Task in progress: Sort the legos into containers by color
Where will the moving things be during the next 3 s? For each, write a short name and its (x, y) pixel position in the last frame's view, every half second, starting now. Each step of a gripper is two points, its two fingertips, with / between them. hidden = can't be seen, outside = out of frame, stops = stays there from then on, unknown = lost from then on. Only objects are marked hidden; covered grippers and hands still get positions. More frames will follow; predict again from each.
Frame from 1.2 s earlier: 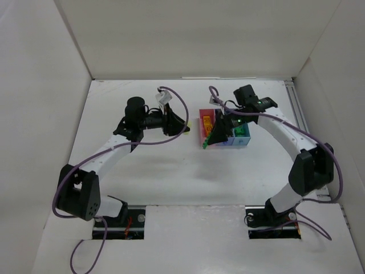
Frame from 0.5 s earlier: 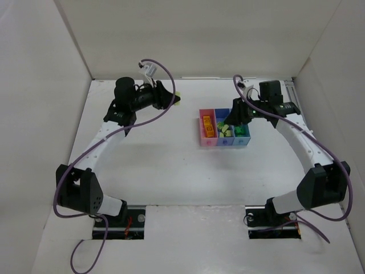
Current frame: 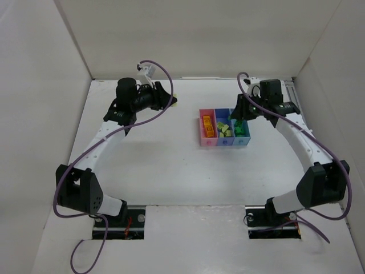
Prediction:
dark green lego brick: (231, 117) (238, 122) stops
lime green lego brick: (174, 100) (173, 103) (177, 106) (182, 108) (211, 110) (223, 119) (221, 122)
robot's left gripper: (171, 98)/(176, 98) (171, 101)/(175, 102) (171, 105)/(175, 105) (176, 106)/(180, 106) (210, 103)/(215, 104) (222, 114)/(227, 115) (214, 110)/(232, 115)
robot's right gripper: (231, 115)/(237, 114) (241, 119)/(247, 120) (237, 119)/(250, 120) (234, 114)/(253, 115) (255, 118)/(275, 123) (264, 121)/(284, 128) (265, 121)/(285, 128)

